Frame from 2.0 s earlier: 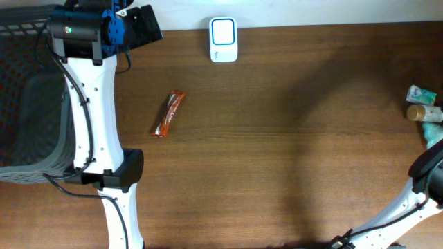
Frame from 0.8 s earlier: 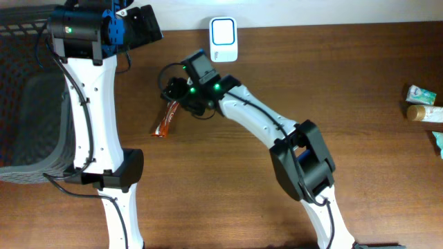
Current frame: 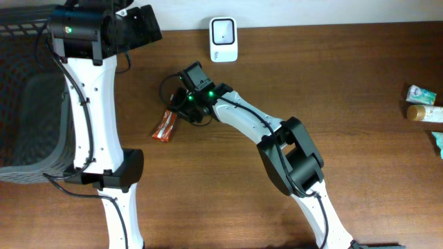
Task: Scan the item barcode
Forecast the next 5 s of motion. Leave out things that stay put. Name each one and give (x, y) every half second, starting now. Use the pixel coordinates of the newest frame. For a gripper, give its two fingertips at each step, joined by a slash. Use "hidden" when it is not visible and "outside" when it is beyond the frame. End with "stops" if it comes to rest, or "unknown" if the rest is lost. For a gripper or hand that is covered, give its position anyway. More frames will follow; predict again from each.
red-orange candy bar: (169, 119) (170, 118) (248, 99) (269, 113) (278, 120) (280, 119) (298, 121) (288, 121) (269, 92) (250, 56) (237, 30)
robot's right gripper: (168, 108)/(177, 113) (174, 115)/(177, 117) (253, 91)/(254, 91) (276, 116)/(278, 115) (281, 113)/(304, 122) (281, 119)/(281, 119) (308, 104)/(308, 103) (251, 104)/(272, 102) (279, 116)/(299, 117) (257, 99)/(257, 99) (221, 16)/(221, 16)

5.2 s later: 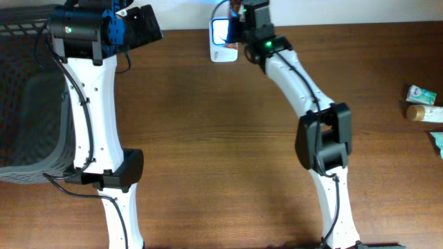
red-orange candy bar: (233, 22) (368, 74) (428, 131) (428, 131) hidden hidden (428, 131) stops
robot's right gripper: (236, 19)/(236, 19) (430, 89)/(430, 89) (442, 104)/outside (420, 70)/outside (349, 141)/(391, 159) (346, 141)/(387, 158) (354, 154)/(398, 170) (353, 171)/(397, 185) (338, 169)/(380, 176) (334, 186)/(375, 191) (328, 188)/(367, 191)

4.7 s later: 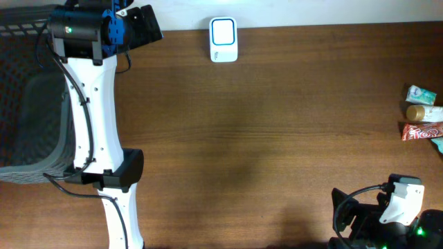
robot's right gripper: (335, 191)/(376, 194) (326, 186)/(365, 189) (325, 187)/(363, 188) (325, 186)/(363, 187) (323, 170)/(363, 165) (314, 156)/(351, 148) (311, 147)/(347, 141) (310, 151)/(345, 148) stops

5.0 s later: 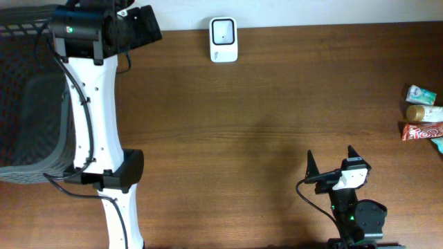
robot's left gripper: (113, 42)/(152, 26) (95, 79)/(137, 63) (101, 144)/(144, 143) (102, 159)/(145, 161) (112, 153)/(151, 156) (112, 158)/(149, 158) (107, 160)/(144, 157) (102, 162)/(140, 157) stops

